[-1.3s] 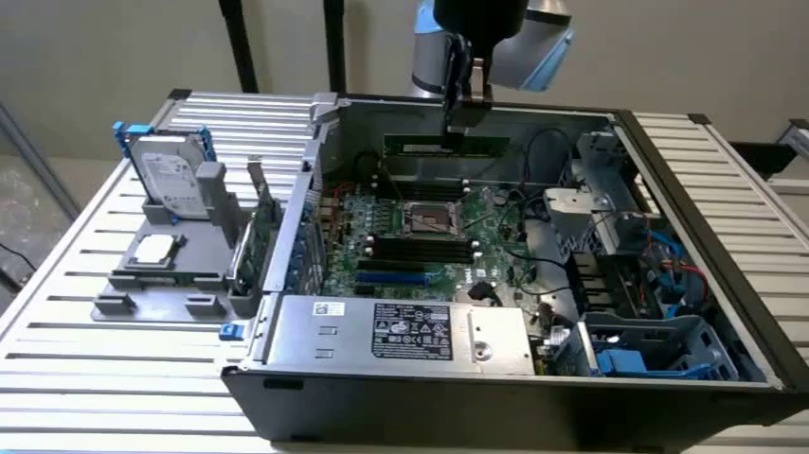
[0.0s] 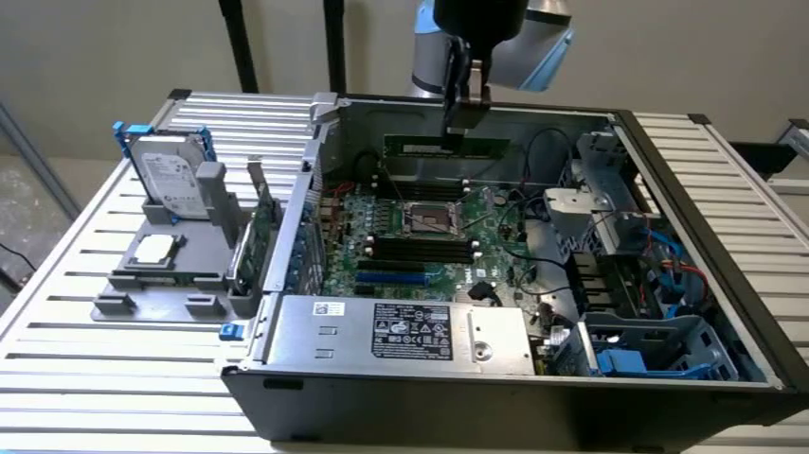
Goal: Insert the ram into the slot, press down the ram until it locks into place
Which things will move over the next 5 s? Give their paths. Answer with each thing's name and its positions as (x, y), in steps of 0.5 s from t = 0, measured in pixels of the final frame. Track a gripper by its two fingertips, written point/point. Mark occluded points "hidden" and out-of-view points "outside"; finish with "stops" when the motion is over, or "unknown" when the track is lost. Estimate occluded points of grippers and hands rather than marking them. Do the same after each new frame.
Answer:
green RAM stick: (446, 146) (445, 153) (443, 160) (441, 167) (440, 174) (438, 181) (436, 188) (435, 193) (433, 199) (430, 206) (429, 211)
gripper: (450, 142)/(450, 143) (449, 147)/(449, 149) (447, 155)/(447, 156) (446, 162)/(446, 164) (444, 169)/(444, 171) (443, 176)/(443, 178) (442, 183)/(442, 185) (440, 189)/(440, 191) (436, 195)/(436, 197) (433, 200)/(433, 202) (432, 206)/(432, 208)

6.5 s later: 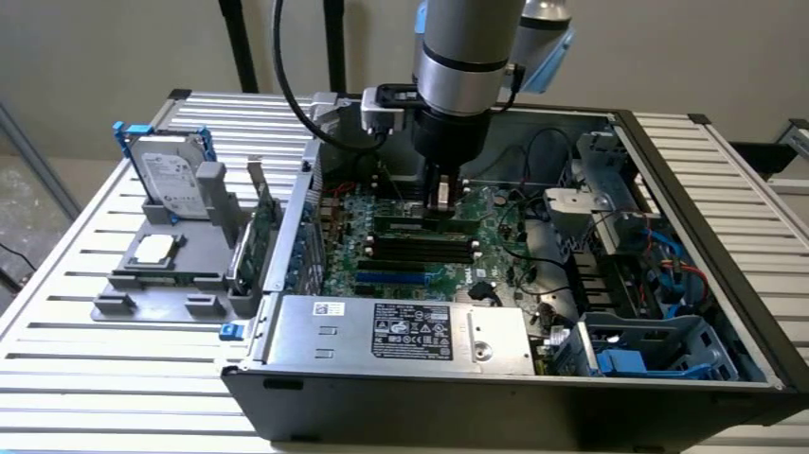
green RAM stick: (426, 227) (425, 230) (425, 234) (425, 236) (424, 238) stops
gripper: (430, 221)/(430, 223) (429, 226)/(429, 228) (429, 230)/(429, 232) (429, 231)/(429, 233) (429, 233)/(429, 235) (429, 235)/(429, 236) stops

